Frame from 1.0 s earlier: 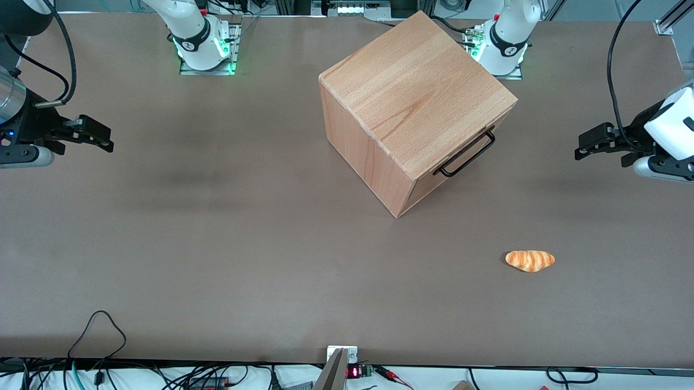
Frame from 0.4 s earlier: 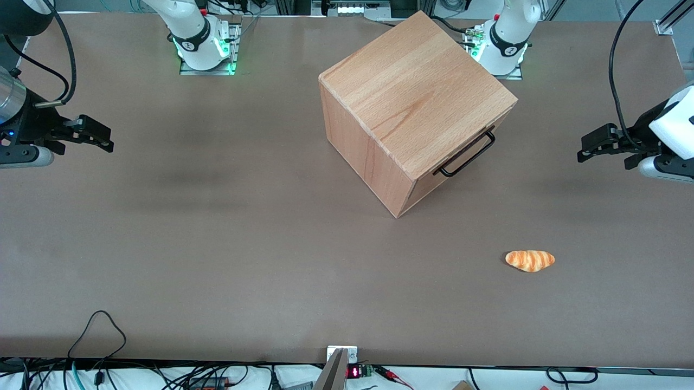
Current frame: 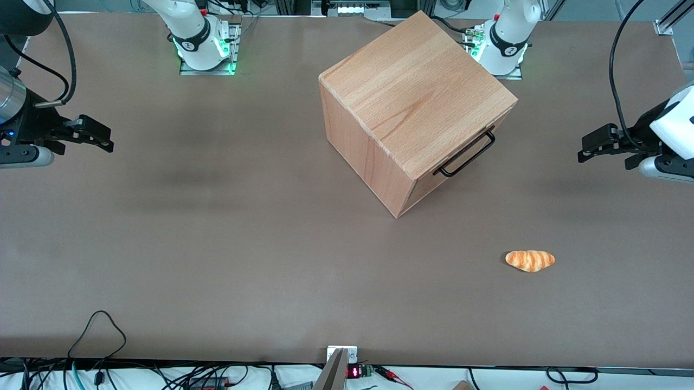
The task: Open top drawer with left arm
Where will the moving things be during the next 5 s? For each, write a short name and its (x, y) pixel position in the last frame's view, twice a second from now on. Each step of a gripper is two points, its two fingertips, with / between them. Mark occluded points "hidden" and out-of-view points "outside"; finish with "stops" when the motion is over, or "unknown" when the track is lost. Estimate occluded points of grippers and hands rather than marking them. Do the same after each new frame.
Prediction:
wooden top drawer with black handle: (421, 113) (421, 113) (421, 113) (421, 113) (421, 113) (421, 113) (421, 113) (421, 113) (421, 113) (423, 115) (433, 125)
right gripper: (578, 158)/(582, 143) (587, 157)/(591, 142) (586, 148)/(590, 132) (549, 135)/(552, 120) (501, 139)/(501, 127) (486, 150)/(486, 139) (469, 157)/(469, 146) (462, 157)/(462, 146) (459, 158)/(460, 148) (462, 162)/(463, 151) (480, 168)/(481, 157)

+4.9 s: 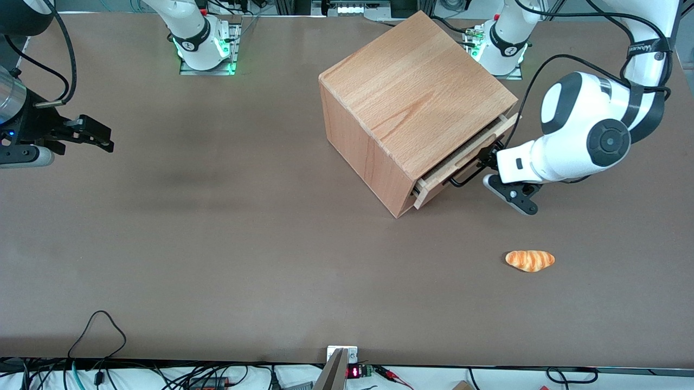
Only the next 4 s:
wooden top drawer with black handle: (430, 122) (445, 137) stops
right gripper: (476, 167)/(477, 156) (498, 176)/(500, 164) (501, 177)/(504, 164) (515, 173)/(519, 159) (565, 169)/(571, 152) (635, 160)/(642, 142) (647, 155)/(653, 138) (653, 152)/(659, 136) (646, 153)/(652, 136)

